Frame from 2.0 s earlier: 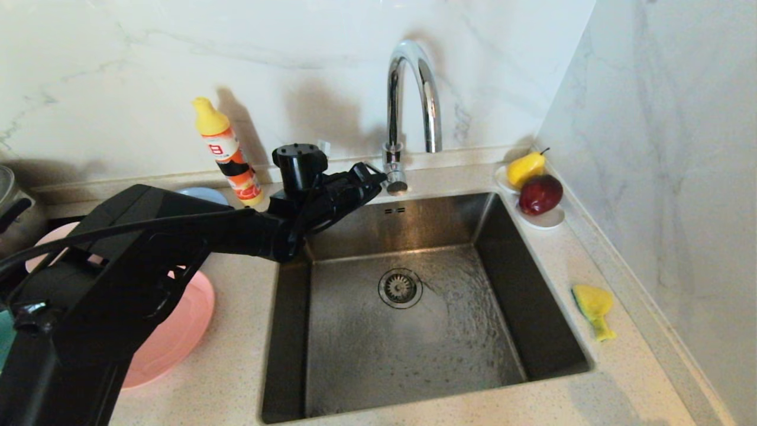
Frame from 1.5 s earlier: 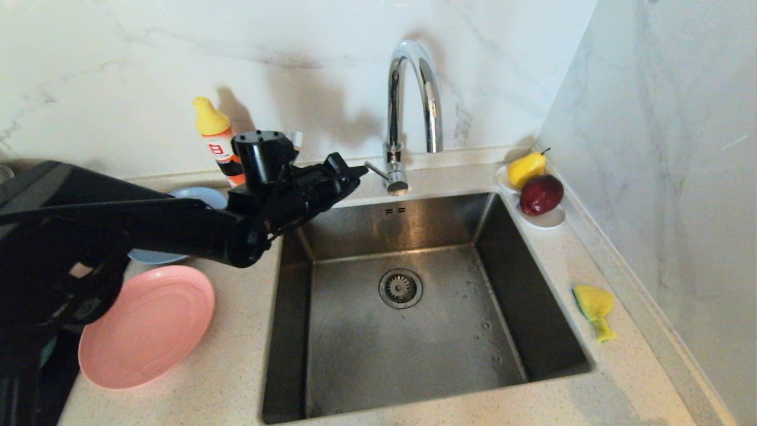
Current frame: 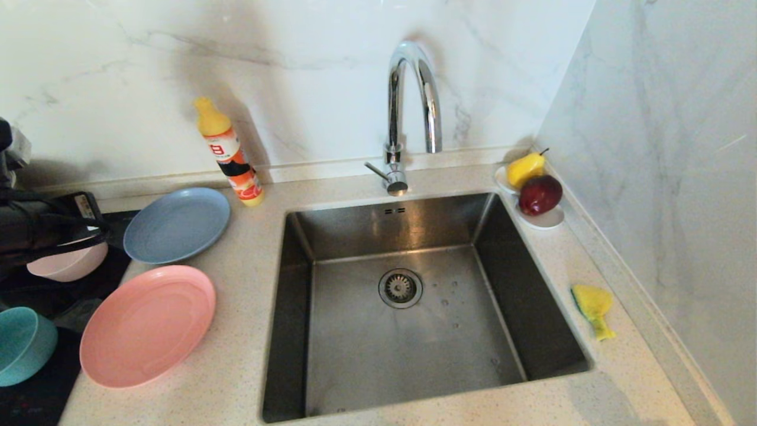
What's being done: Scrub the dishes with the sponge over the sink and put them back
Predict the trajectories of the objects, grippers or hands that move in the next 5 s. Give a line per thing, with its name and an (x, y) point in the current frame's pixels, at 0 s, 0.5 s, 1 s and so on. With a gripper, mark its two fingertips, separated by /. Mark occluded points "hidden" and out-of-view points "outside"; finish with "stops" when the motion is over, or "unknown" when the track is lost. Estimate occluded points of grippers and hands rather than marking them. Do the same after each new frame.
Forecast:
blue plate: (177, 225) (177, 225) (177, 225) (177, 225) (177, 225) (177, 225) (178, 225) (180, 224) (165, 230) (150, 236) (140, 255)
robot's left gripper: (80, 222)/(81, 221) (96, 239)/(97, 239) (102, 263)/(127, 248) (102, 276)/(144, 248) (110, 270)/(154, 236) (114, 273)/(157, 234) (127, 264)/(147, 247) (134, 256)/(135, 256) (114, 237)/(114, 236) (83, 221)/(84, 221) (61, 289)/(62, 288)

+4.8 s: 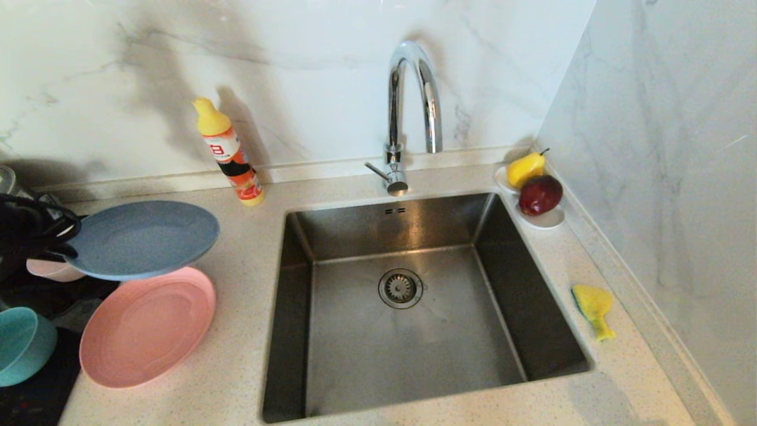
blue plate: (141, 240) (139, 278) (132, 301) (113, 306) (113, 331) (120, 336) (126, 327) (133, 320) (140, 317) stops
robot's left gripper: (69, 258)/(70, 258) (49, 317)/(50, 317) (69, 335)/(70, 334) (28, 330)/(30, 329) (28, 363)/(29, 362) (44, 367)/(44, 366) (53, 358)/(54, 357) (58, 349)/(77, 334) (34, 330)/(69, 303) (27, 267)/(28, 266) (33, 260)/(53, 249)

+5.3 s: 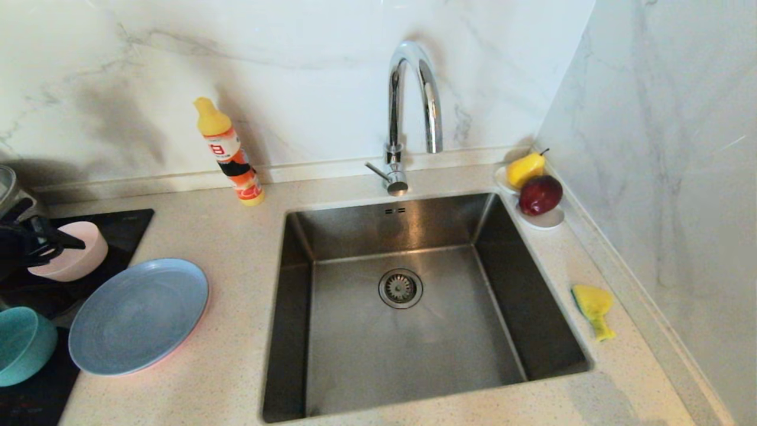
light pink bowl: (67, 251) (67, 251) (67, 251) (62, 254) (66, 258) (73, 283) (81, 308) (94, 323) (101, 329) (118, 327) (119, 327)
robot's left gripper: (46, 262)/(81, 245) (66, 258)/(111, 237) (80, 257)/(114, 241) (96, 250)/(97, 249) (88, 235)/(88, 234) (78, 252)/(78, 252) (105, 287)/(106, 286) (126, 301)/(126, 301) (132, 307)/(133, 306) (121, 310)/(148, 300) (68, 265)/(102, 249)

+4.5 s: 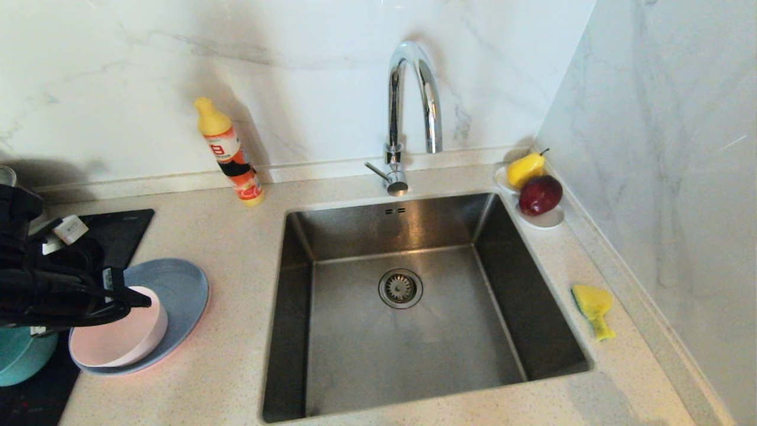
robot's left gripper: (123, 310)/(147, 301) (74, 265)/(110, 248) (23, 295)/(24, 295) outside/(22, 316) outside/(38, 333) outside/(42, 319) outside/(35, 294) outside/(55, 305) (6, 370)/(61, 312) (12, 360)/(54, 316) (30, 333)/(31, 331)

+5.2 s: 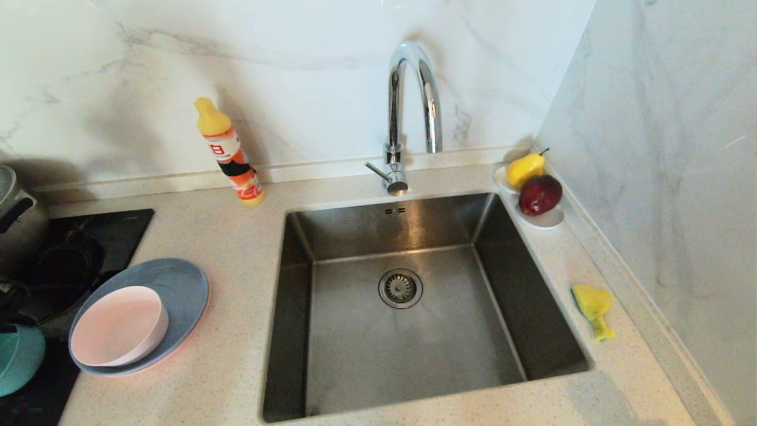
teal bowl: (4, 357) (11, 324) (51, 306) (88, 314) (107, 321) (111, 322) stops
robot's left gripper: (26, 327)/(27, 326) (25, 286)/(26, 285) (83, 268)/(84, 268) (126, 284)/(127, 284) (129, 292)/(136, 287) (111, 272)/(146, 247) (141, 169)/(142, 169) (152, 169)/(153, 169) outside outside outside

